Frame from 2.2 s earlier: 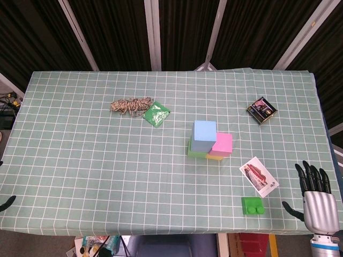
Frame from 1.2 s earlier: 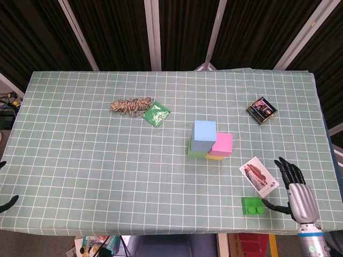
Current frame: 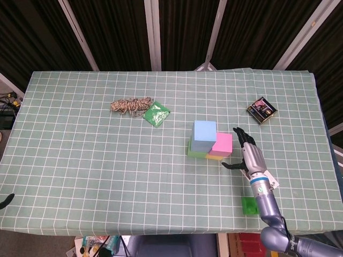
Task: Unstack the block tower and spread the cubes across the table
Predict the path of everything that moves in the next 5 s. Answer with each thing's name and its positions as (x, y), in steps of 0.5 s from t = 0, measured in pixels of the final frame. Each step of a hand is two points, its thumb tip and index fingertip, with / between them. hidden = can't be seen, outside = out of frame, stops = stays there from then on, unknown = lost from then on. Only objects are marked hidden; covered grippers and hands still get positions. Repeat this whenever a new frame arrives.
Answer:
pink cube: (221, 145) (220, 144) (223, 141) (241, 142) (266, 145) (269, 151) (263, 151) stops
yellow cube: (216, 148) (216, 148) (216, 148) (216, 148) (216, 148) (216, 148) (216, 148) (216, 148) (216, 148) (218, 146) (228, 132)
left robot hand: (13, 194)/(0, 161) (14, 194)/(0, 160) (13, 193)/(0, 160) (13, 193)/(0, 160) (11, 193)/(0, 160) (4, 198)/(0, 164) (5, 196)/(0, 162) (4, 195)/(0, 161) stops
right robot hand: (222, 163)/(234, 129) (217, 156)/(226, 128) (218, 151)/(229, 129) (235, 151)/(249, 131) (258, 154)/(273, 135) (259, 160)/(274, 129) (245, 161)/(256, 126) (223, 159)/(234, 125) (212, 159)/(223, 127) (214, 155)/(225, 133) (224, 141)/(236, 123)

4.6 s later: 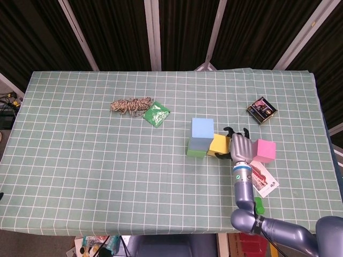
yellow cube: (219, 146) (230, 129) (228, 124) stops
light blue cube: (202, 131) (202, 133) (203, 133) (203, 133) (203, 133) (203, 133) (203, 133) (202, 132) (205, 131) (221, 140) (232, 178)
right robot hand: (215, 154)/(226, 135) (226, 138)/(239, 120) (225, 133)/(239, 113) (232, 134)/(246, 103) (227, 153)/(234, 117) (217, 160)/(222, 123) (205, 148)/(216, 109) (195, 146)/(206, 112) (196, 142)/(208, 117) (212, 151)/(224, 126) (225, 190)/(232, 161)

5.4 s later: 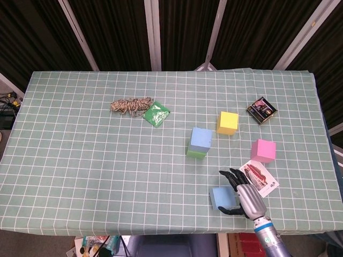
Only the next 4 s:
light blue cube: (200, 140) (200, 140) (200, 140) (200, 140) (199, 141) (185, 144) (159, 168) (142, 179) (138, 179)
right robot hand: (219, 208)/(220, 172) (214, 187)/(222, 149) (207, 164)/(216, 125) (184, 153)/(190, 118) (183, 149)/(192, 130) (169, 153)/(177, 134) (146, 178)/(151, 158) (137, 185)/(139, 155) (167, 165)/(172, 127)

